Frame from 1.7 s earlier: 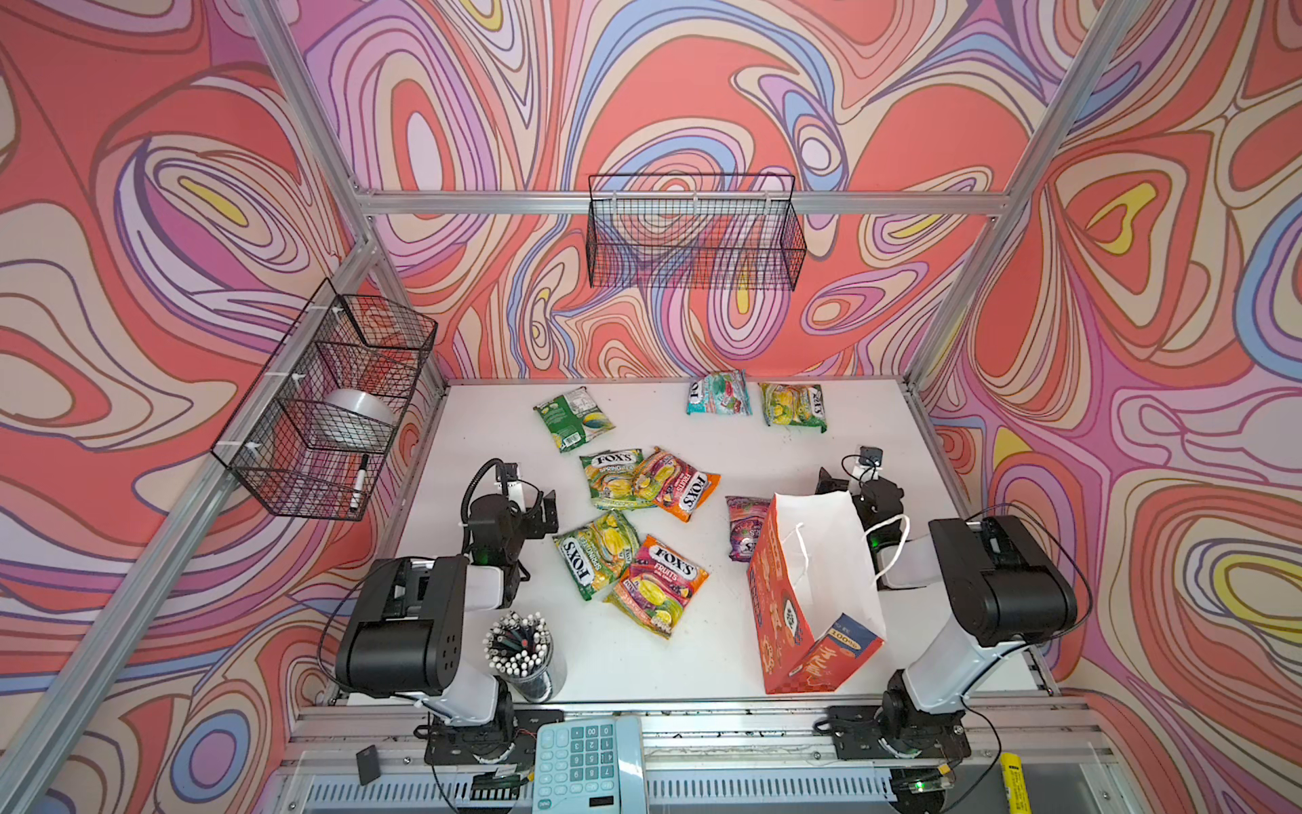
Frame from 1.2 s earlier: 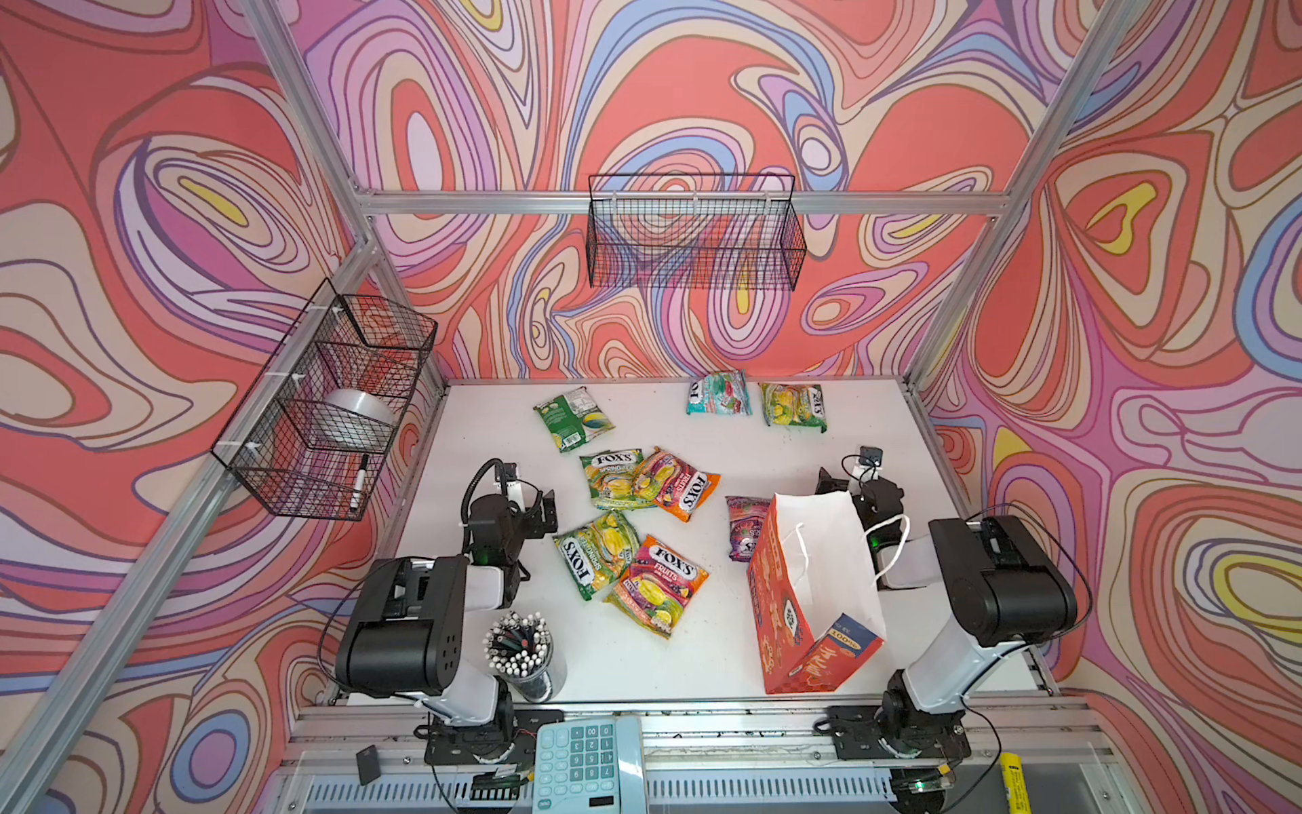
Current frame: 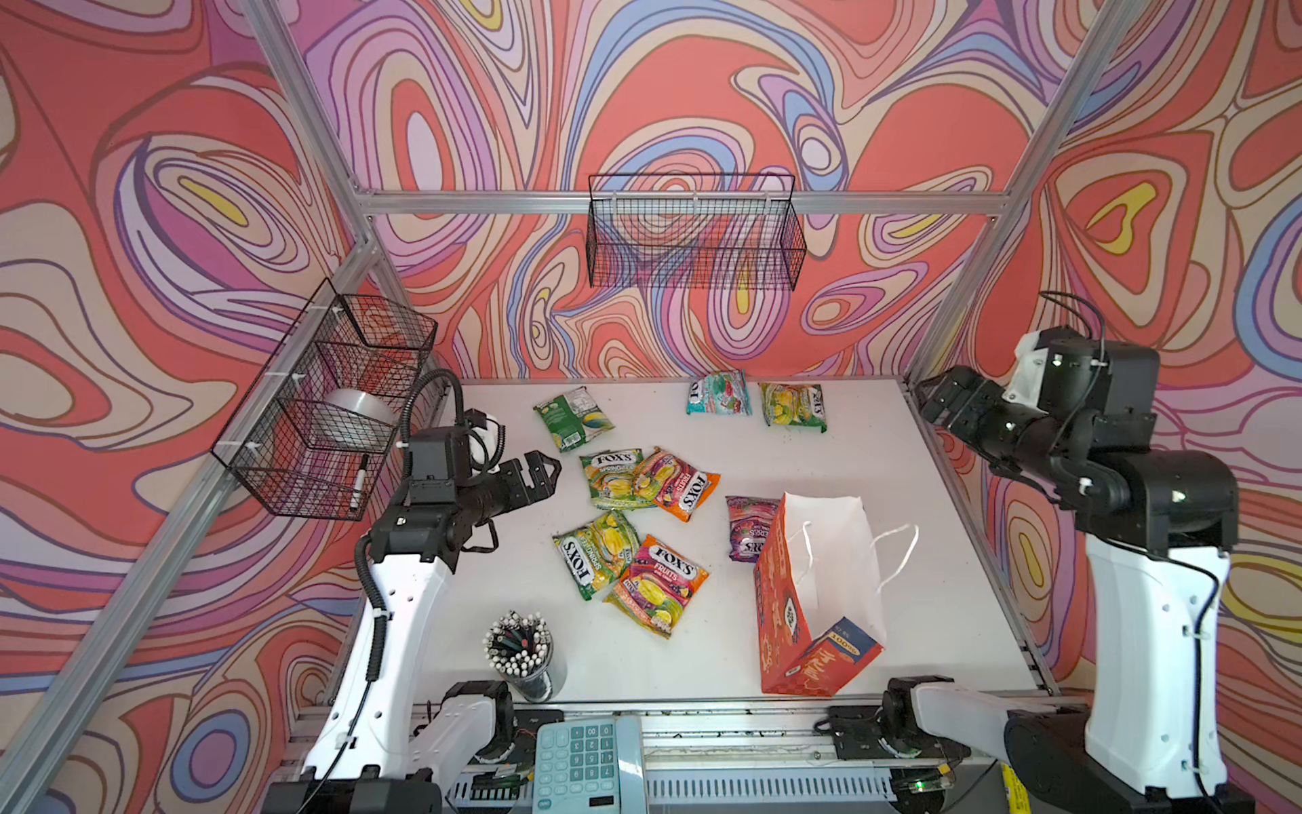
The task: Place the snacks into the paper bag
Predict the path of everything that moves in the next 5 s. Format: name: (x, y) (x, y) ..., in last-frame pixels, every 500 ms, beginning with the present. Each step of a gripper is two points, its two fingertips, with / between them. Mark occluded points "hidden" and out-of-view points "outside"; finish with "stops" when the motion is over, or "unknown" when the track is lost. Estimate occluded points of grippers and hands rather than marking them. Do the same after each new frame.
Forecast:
red and white paper bag: (818, 594) (818, 594) (818, 594) (817, 594) (814, 594) (820, 521) (837, 490) (852, 479) stops
robot's left gripper: (510, 484)/(557, 467) (512, 495)/(559, 479) (510, 498)/(557, 481) (507, 498)/(555, 481) (507, 503)/(555, 486) (555, 473)/(608, 469) (662, 531)/(715, 539) (714, 534)/(760, 531) (737, 525)/(778, 523) (731, 531)/(765, 529) (736, 539)/(759, 539)
robot's right gripper: (919, 388)/(971, 423) (868, 497)/(919, 531) (874, 543)/(904, 561) (870, 554)/(895, 567) (857, 559)/(858, 559) (855, 487)/(855, 487) (887, 443)/(887, 443) (891, 449)/(891, 449) (891, 457)/(891, 457) stops

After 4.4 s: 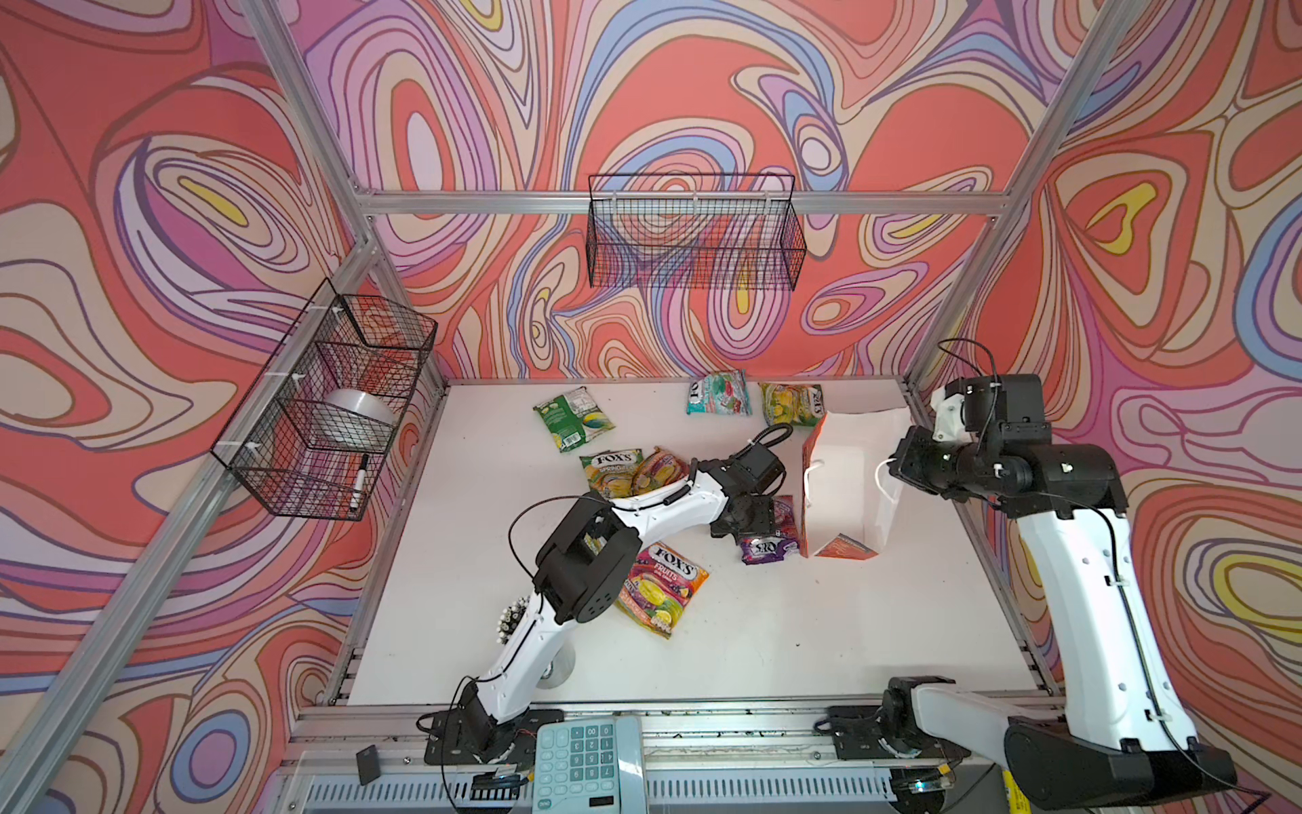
red and white paper bag: (850, 482) (850, 485) (850, 487) (844, 490) (826, 500) (786, 516) (775, 525) stops
purple Fox's candy packet: (765, 529) (757, 531) (748, 534) (732, 505) (688, 461) (757, 421) (800, 447) (793, 474) hidden hidden hidden
robot's left gripper: (732, 529)/(767, 527) (734, 539)/(761, 539) (729, 545)/(739, 545) (719, 506)/(728, 506) (656, 466)/(667, 465) (718, 417)/(729, 420) (774, 458)/(786, 463) (763, 469)/(773, 473) (766, 481)/(779, 487) (773, 468)/(806, 483) (718, 461)/(773, 486)
robot's right gripper: (891, 461)/(891, 461) (892, 463)/(892, 463) (889, 466)/(889, 466) (882, 467)/(882, 467) (860, 472)/(860, 472) (818, 469)/(818, 469) (810, 485)/(810, 485) (812, 484)/(812, 484) (814, 485)/(814, 485) (816, 484)/(816, 484) (816, 452)/(843, 469)

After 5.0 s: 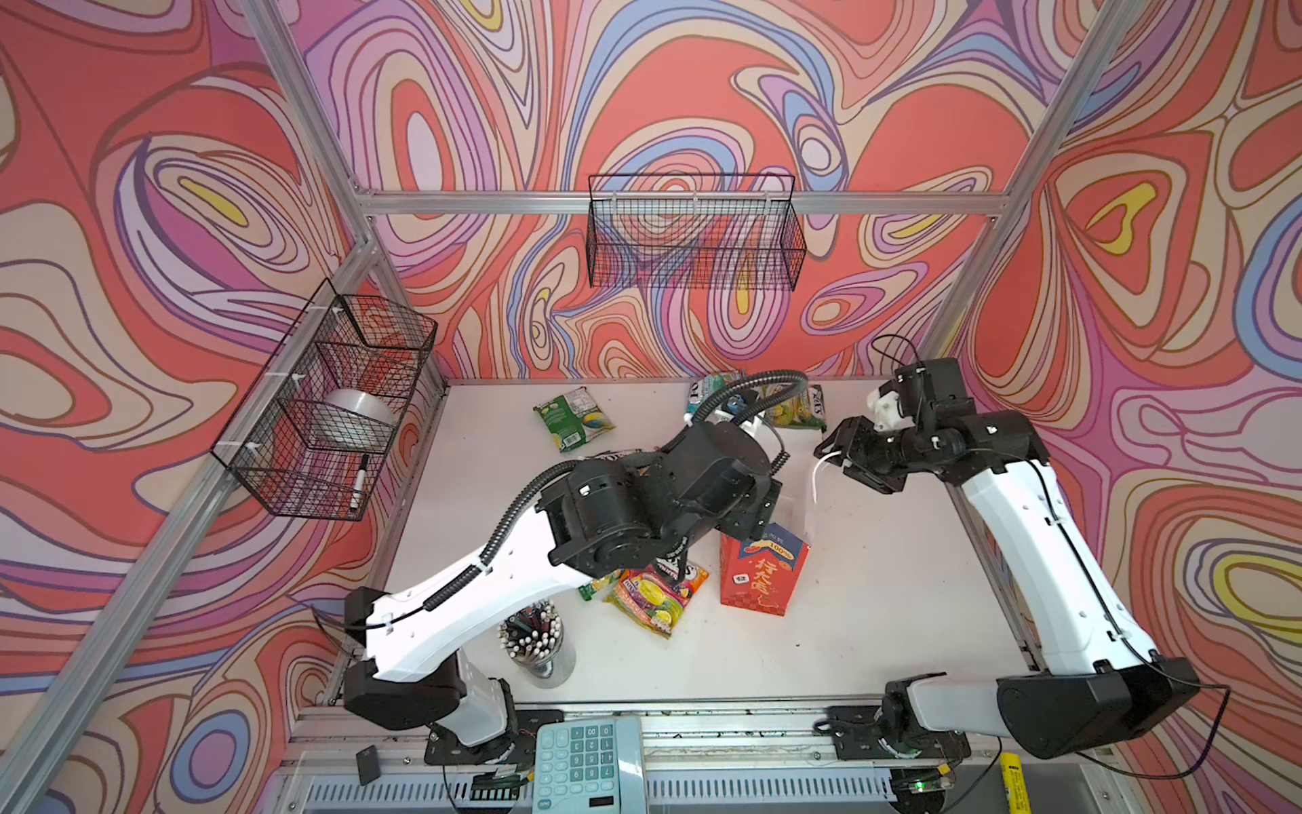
robot's left gripper: (718, 461)/(773, 486) (644, 490)/(698, 505) (648, 509)/(698, 519) (667, 517)/(714, 526) (683, 528)/(728, 536) (679, 524)/(728, 532) (607, 568)/(665, 572) (618, 595)/(670, 608) (625, 588)/(674, 608) (636, 594)/(667, 603) (643, 596)/(662, 598)
robot's right gripper: (816, 452)/(843, 469) (852, 433)/(901, 457) (833, 477)/(883, 495) (800, 494)/(845, 507) (813, 488)/(831, 494) (829, 490)/(829, 490) (833, 490)/(833, 490) (832, 497)/(832, 497) (834, 501)/(834, 501) stops

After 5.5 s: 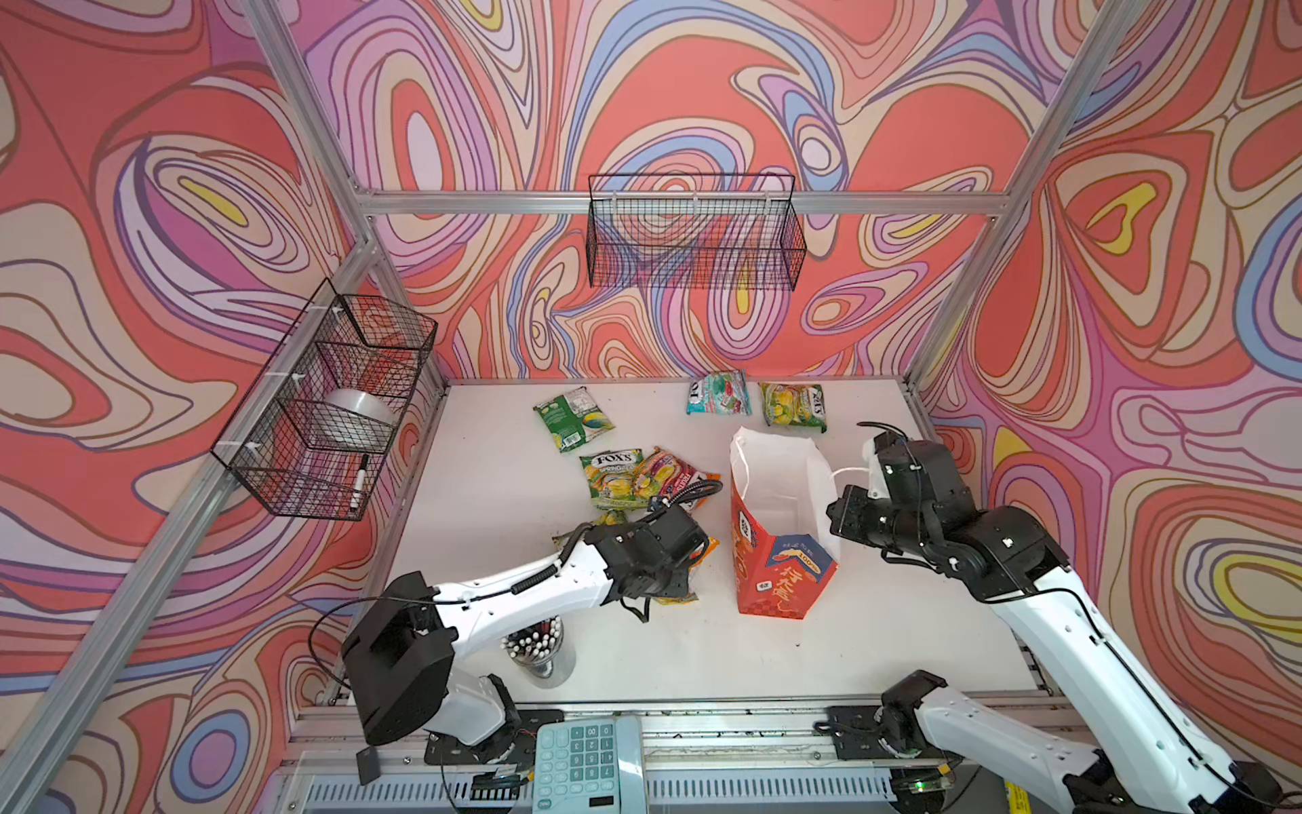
red and white paper bag: (783, 523) (787, 526) (790, 531) (796, 538) (797, 540) (798, 542) (801, 545) stops
orange Fox's candy packet: (669, 562) (666, 523) (673, 481) (718, 443) (750, 469) (782, 496) (804, 526) (795, 548) (790, 555) stops
robot's left gripper: (661, 574)/(676, 575) (654, 545)/(671, 546) (648, 497)/(666, 498) (725, 459)/(743, 463) (778, 484)/(795, 488) (785, 514)/(803, 518) (781, 522)/(816, 531) (783, 515)/(847, 534) (779, 499)/(839, 526) (709, 488)/(768, 515) (631, 521)/(688, 523)
robot's right gripper: (829, 509)/(829, 509) (833, 513)/(833, 513) (838, 516)/(838, 516) (839, 514)/(839, 514) (838, 514)/(838, 514) (840, 516)/(840, 516) (848, 518)/(848, 518) stops

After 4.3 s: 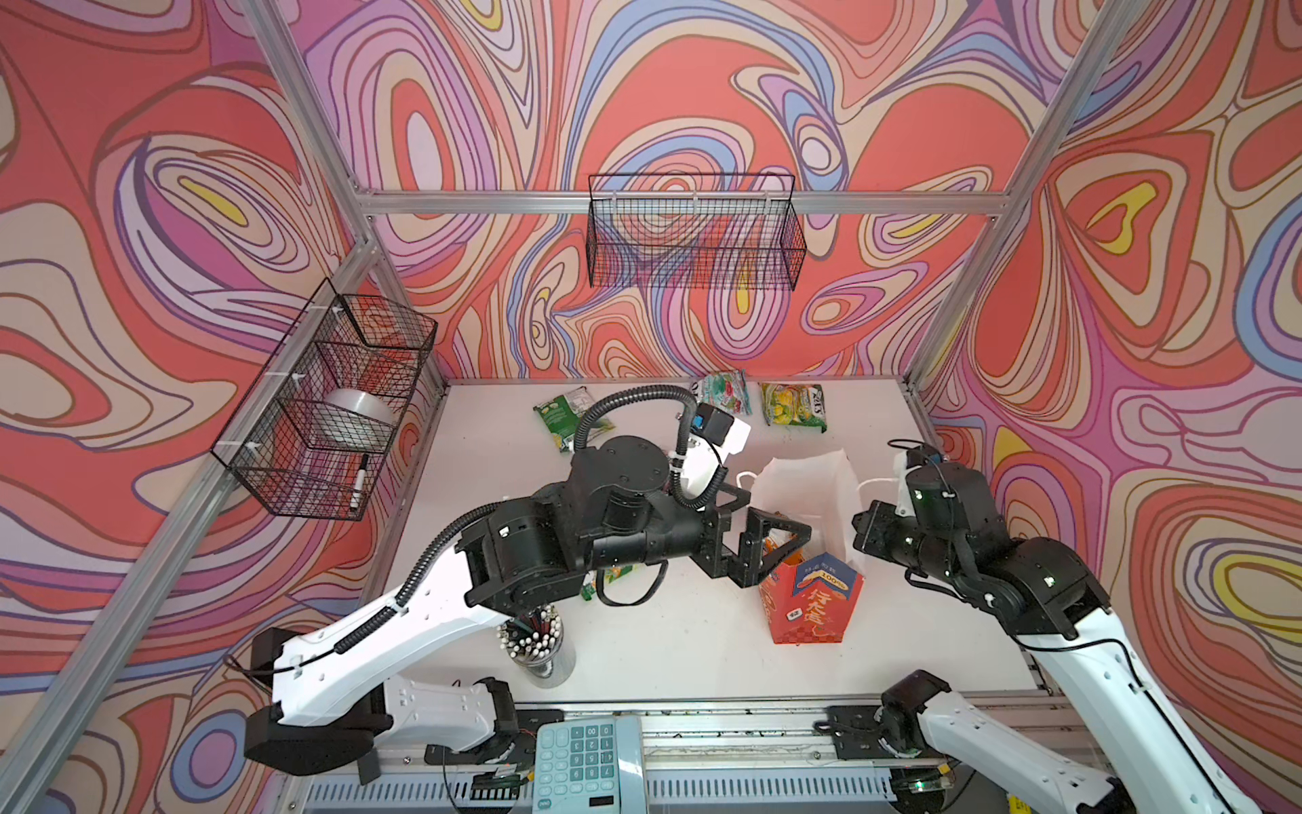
yellow-green Fox's candy packet: (602, 554) (602, 554) (602, 554) (603, 554) (604, 555) (603, 551) (610, 546) (623, 534) (636, 496) (670, 470) (775, 482)
robot's left gripper: (751, 498)/(806, 532) (653, 493)/(717, 501) (615, 533)/(668, 529) (579, 556)/(629, 549) (581, 568)/(627, 558) (593, 563)/(615, 557) (610, 564)/(622, 562) (619, 548)/(632, 546) (624, 526)/(637, 525) (641, 482)/(654, 482) (743, 495)/(757, 500)

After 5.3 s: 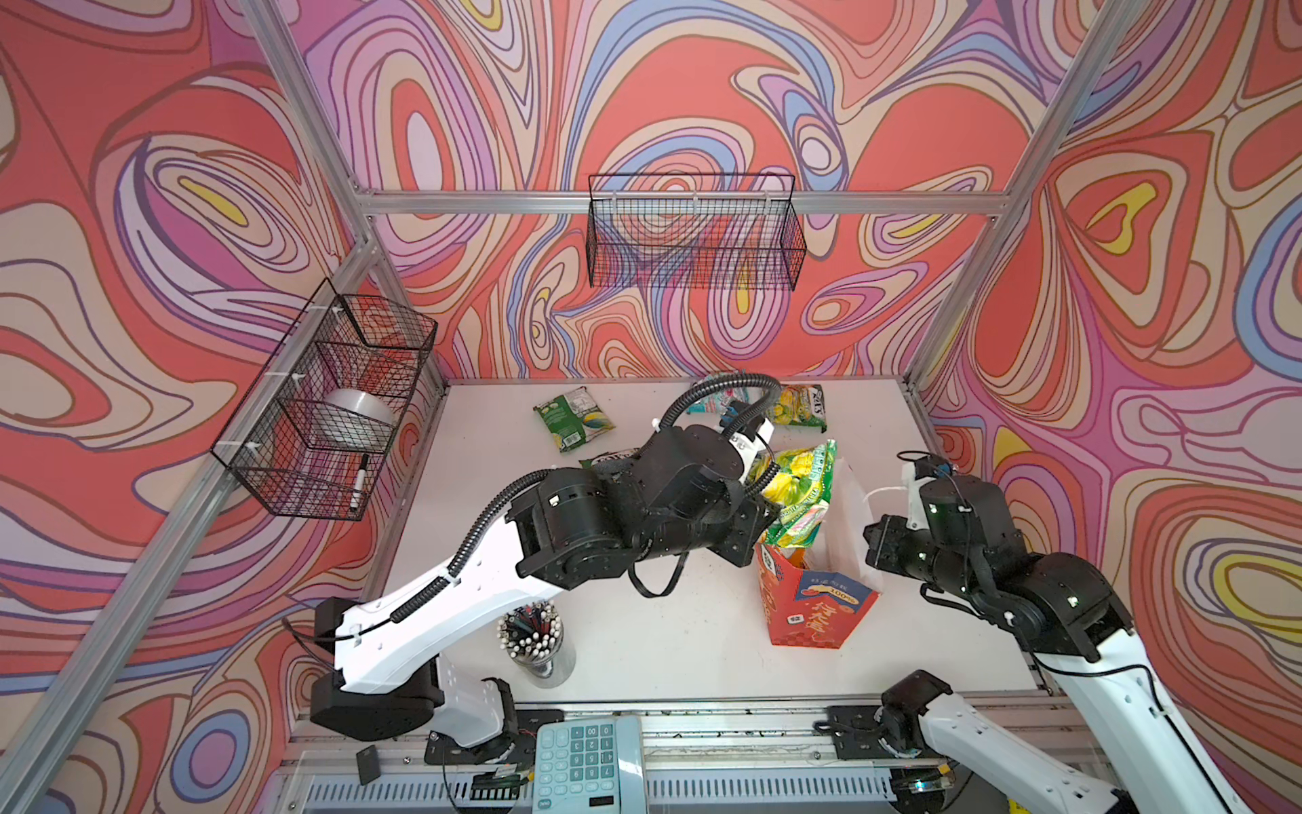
red and white paper bag: (816, 554) (822, 566) (826, 572) (818, 572) (822, 572) (804, 562) (796, 557) stops
yellow-green Fox's candy packet: (797, 495) (877, 492) (846, 519) (810, 554) (810, 558) (795, 553) (787, 549) stops
robot's left gripper: (762, 504)/(777, 511) (838, 499)/(854, 506) (811, 519)/(825, 526) (806, 521)/(839, 538) (794, 512)/(857, 542) (754, 501)/(818, 534) (727, 478)/(792, 508) (618, 501)/(675, 499) (589, 443)/(633, 423) (541, 436)/(581, 419) (547, 431)/(585, 412)
robot's right gripper: (867, 531)/(867, 531) (872, 535)/(872, 535) (875, 537)/(875, 537) (869, 531)/(869, 531) (868, 532)/(868, 532) (852, 526)/(852, 526) (842, 512)/(842, 512) (845, 507)/(845, 507) (841, 507)/(841, 507) stops

